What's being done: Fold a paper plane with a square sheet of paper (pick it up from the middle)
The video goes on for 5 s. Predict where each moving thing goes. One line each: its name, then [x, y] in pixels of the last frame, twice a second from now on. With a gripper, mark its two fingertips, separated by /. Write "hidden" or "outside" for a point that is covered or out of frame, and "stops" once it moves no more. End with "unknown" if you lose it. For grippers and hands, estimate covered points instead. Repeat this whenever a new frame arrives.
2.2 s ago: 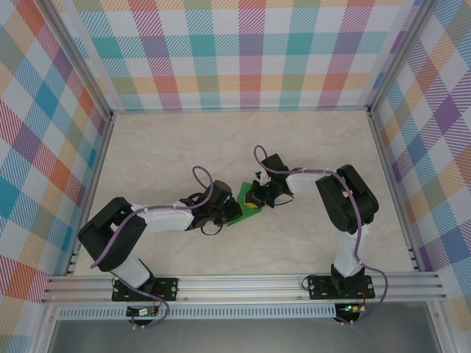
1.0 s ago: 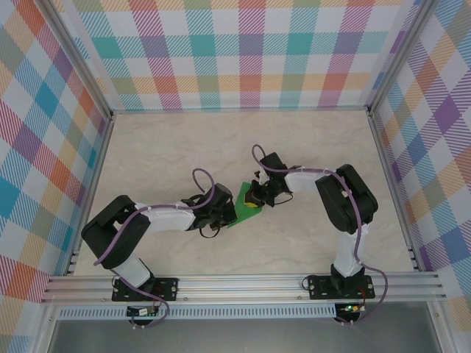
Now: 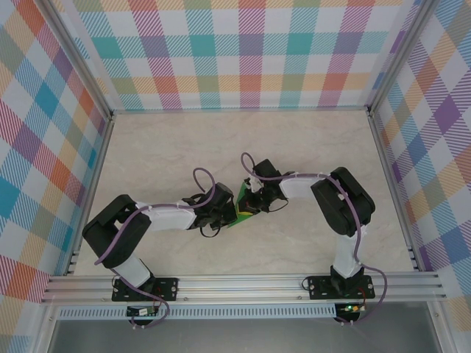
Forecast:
robot's right gripper: [239, 212]/[239, 212] [256, 194]/[256, 194] [264, 179]/[264, 179] [247, 195]/[247, 195] [265, 182]/[265, 182] [260, 179]/[260, 179] [243, 204]/[243, 204] stops

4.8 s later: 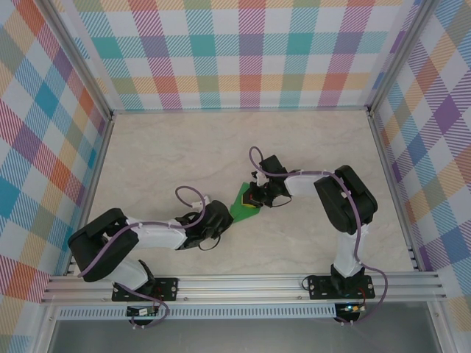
robot's left gripper: [229, 218]/[229, 218] [239, 211]/[239, 211] [239, 211]/[239, 211] [229, 218]/[229, 218] [214, 224]/[214, 224] [222, 211]/[224, 210] [231, 210]/[235, 209] [224, 210]/[232, 205] [204, 208]/[219, 198] [195, 209]/[214, 195] [194, 215]/[214, 201]
robot's right gripper: [243, 204]/[243, 204] [243, 204]/[243, 204] [243, 204]/[243, 204] [244, 203]/[244, 203] [244, 204]/[244, 204] [244, 200]/[247, 201] [253, 188]/[263, 195] [249, 192]/[255, 197] [237, 201]/[241, 204] [237, 196]/[241, 199] [238, 194]/[245, 198]

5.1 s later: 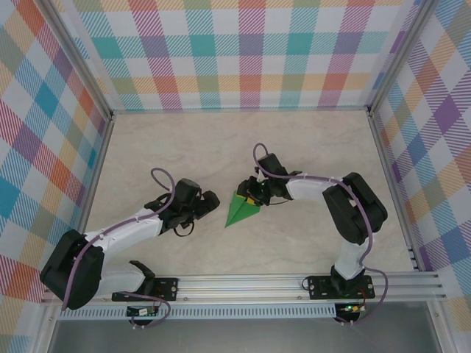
green folded paper: [244, 202] [243, 201] [239, 186] [233, 184] [233, 185] [218, 188] [194, 187] [210, 196] stops
robot's left gripper: [194, 215]/[214, 202] [198, 215]/[217, 201] [212, 207]/[227, 193] [224, 200]/[231, 189] [224, 191]/[225, 191] [212, 193]/[212, 193] [186, 187]/[186, 187] [219, 196]/[231, 198] [200, 187]/[219, 180] [171, 212]/[191, 199] [174, 212]/[193, 199]
robot's right gripper: [237, 195]/[244, 199] [234, 202]/[236, 203] [235, 186]/[236, 187] [229, 183]/[230, 185] [229, 184]/[232, 188] [253, 175]/[265, 184] [264, 179]/[282, 188] [276, 184]/[294, 194] [248, 191]/[258, 194] [214, 199]/[221, 200] [217, 202]/[223, 203]

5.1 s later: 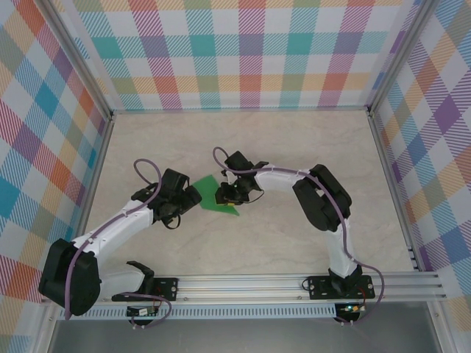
green folded paper: [213, 197] [220, 205] [220, 206] [222, 205] [224, 204] [225, 202] [225, 200] [225, 197] stops
robot's left gripper: [175, 212]/[194, 198] [178, 211]/[199, 195] [182, 215]/[201, 199] [193, 218]/[209, 202] [208, 221]/[218, 211] [214, 216]/[220, 210] [222, 206]/[222, 206] [223, 201]/[223, 201] stops
robot's right gripper: [218, 203]/[225, 204] [224, 209]/[230, 209] [223, 202]/[229, 202] [226, 206]/[232, 207] [231, 204]/[236, 206] [232, 201]/[237, 204] [232, 198]/[240, 202] [236, 207]/[245, 200] [226, 215]/[233, 201] [228, 206]/[231, 199] [228, 207]/[231, 201]

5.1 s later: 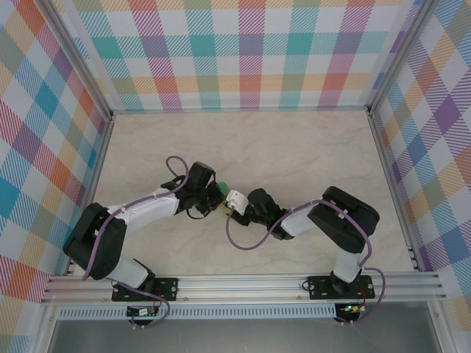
green folded paper: [222, 198] [222, 198] [222, 198] [221, 201] [221, 204] [222, 207] [223, 209] stops
robot's left gripper: [223, 201]/[223, 201] [223, 201]/[223, 201] [223, 201]/[223, 201] [207, 200]/[214, 192] [199, 211]/[205, 204] [209, 210]/[212, 207] [218, 205]/[219, 204] [219, 205]/[220, 203] [219, 210]/[220, 209] [221, 207]/[222, 206] [221, 207]/[222, 206]
robot's right gripper: [227, 208]/[231, 201] [227, 206]/[230, 199] [227, 207]/[230, 201] [228, 208]/[229, 206] [224, 210]/[225, 210] [223, 212]/[225, 211] [224, 217]/[228, 216] stops

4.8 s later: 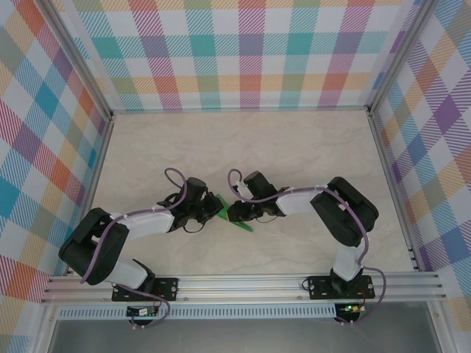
robot's left gripper: [221, 207]/[222, 207] [220, 210]/[221, 209] [222, 211]/[223, 210] [222, 212]/[223, 211] [221, 212]/[222, 212] [221, 213]/[222, 212] [221, 212]/[222, 212] [222, 211]/[223, 211] [224, 213]/[224, 213] [228, 215]/[229, 215] [228, 215]/[229, 215]

